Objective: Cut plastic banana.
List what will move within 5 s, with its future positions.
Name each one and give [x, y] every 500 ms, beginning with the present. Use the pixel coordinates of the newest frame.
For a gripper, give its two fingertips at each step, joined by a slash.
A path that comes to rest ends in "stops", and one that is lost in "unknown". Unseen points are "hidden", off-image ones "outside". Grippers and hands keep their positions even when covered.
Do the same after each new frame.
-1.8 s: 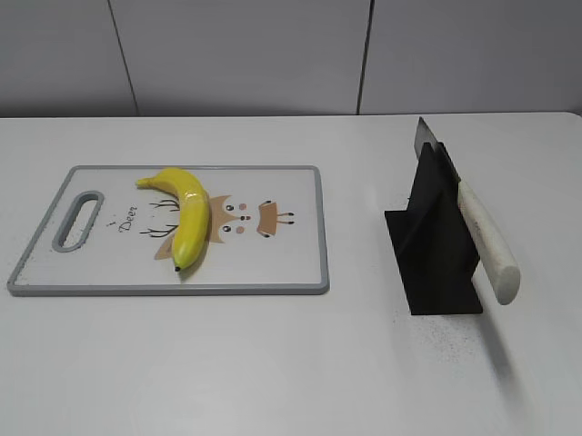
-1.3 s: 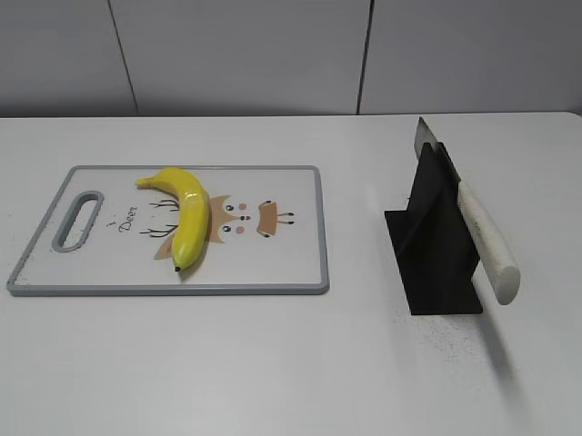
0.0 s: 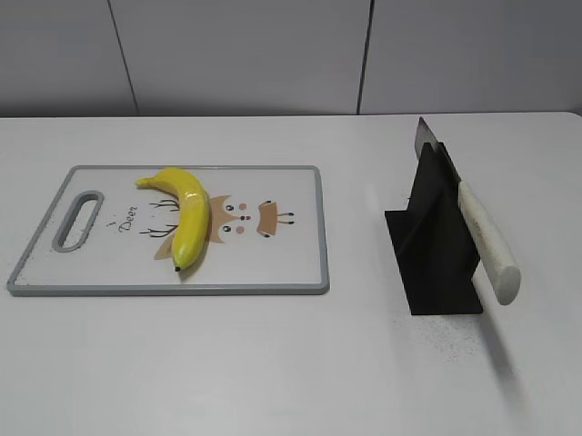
knife with white handle: [462, 202] [462, 202] [462, 202] [462, 202] [462, 202] [464, 196] [468, 188] [491, 159] [503, 105] [469, 60] [435, 49]
robot's right gripper: outside outside [564, 239]/outside [492, 246]/[555, 244] [469, 268]/[520, 266] [472, 278]/[500, 278] [468, 276]/[486, 277] [489, 236]/[508, 238] [522, 145]/[542, 145] [522, 126]/[537, 120] [499, 107]/[510, 99]

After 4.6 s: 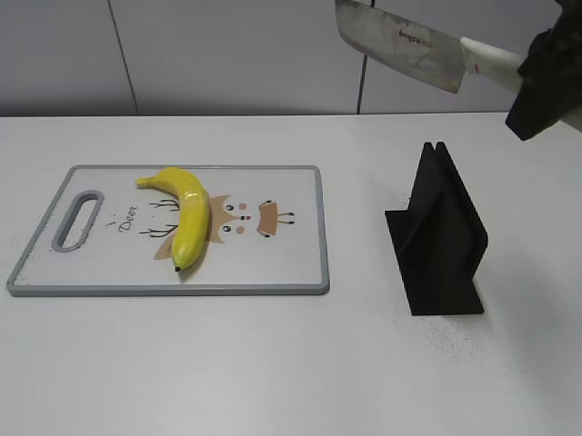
knife with white handle: [464, 63] [427, 45] [366, 49] [272, 90] [224, 108] [213, 110] [208, 111] [202, 113] [217, 150] [232, 186] [226, 169]
robot's left gripper: outside outside outside outside/[4, 49] [66, 47]/[56, 96] [106, 97]/[94, 139] [110, 120]/[106, 132] [110, 119]/[110, 120] [146, 186]/[145, 187] [166, 212]/[166, 213] [161, 196]/[161, 196]
robot's right gripper: [524, 126]/[537, 119] [486, 94]/[497, 87] [428, 84]/[435, 75] [340, 104]/[344, 94] [313, 117]/[312, 106] [291, 130]/[290, 120] [290, 129]/[289, 119] [288, 130]/[288, 120] [293, 184]/[292, 175] [304, 212]/[303, 203] [300, 185]/[300, 176]

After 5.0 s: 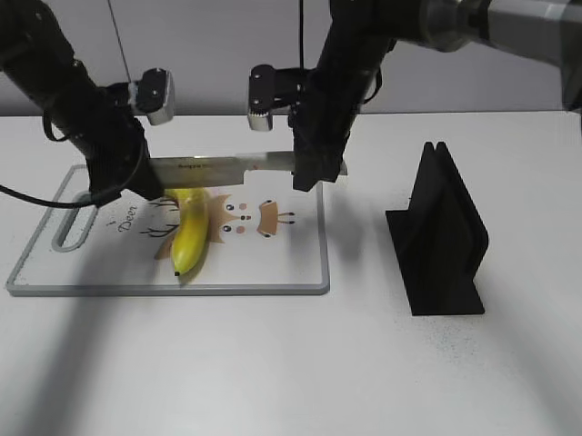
knife with white handle: [226, 169] [228, 140] [232, 71] [269, 23] [339, 16] [415, 79] [468, 126] [522, 153] [536, 150] [504, 173] [490, 204]
robot's left gripper: [161, 196]/[161, 196] [176, 112]/[174, 155] [107, 33]/[136, 62] outside/[6, 79] outside outside outside stops
robot's right gripper: [300, 185]/[300, 176] [306, 157]/[305, 147] [312, 112]/[313, 101] [329, 36]/[337, 28] [377, 52]/[392, 48] [463, 151]/[479, 146] [518, 202]/[535, 197] [566, 239]/outside [568, 228]/outside [526, 233]/[546, 232] [506, 271]/[524, 271]

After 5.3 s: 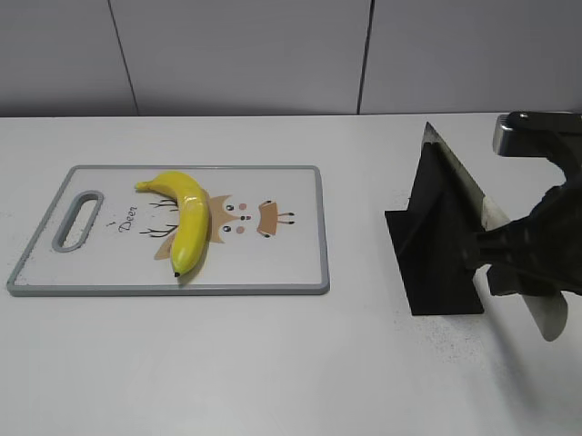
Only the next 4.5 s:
knife with white handle: [484, 222] [471, 216] stops
robot's right gripper: [501, 282]/[520, 281] [482, 289]/[500, 288] [469, 267]/[508, 267] [488, 229]/[554, 227] outside outside outside stops

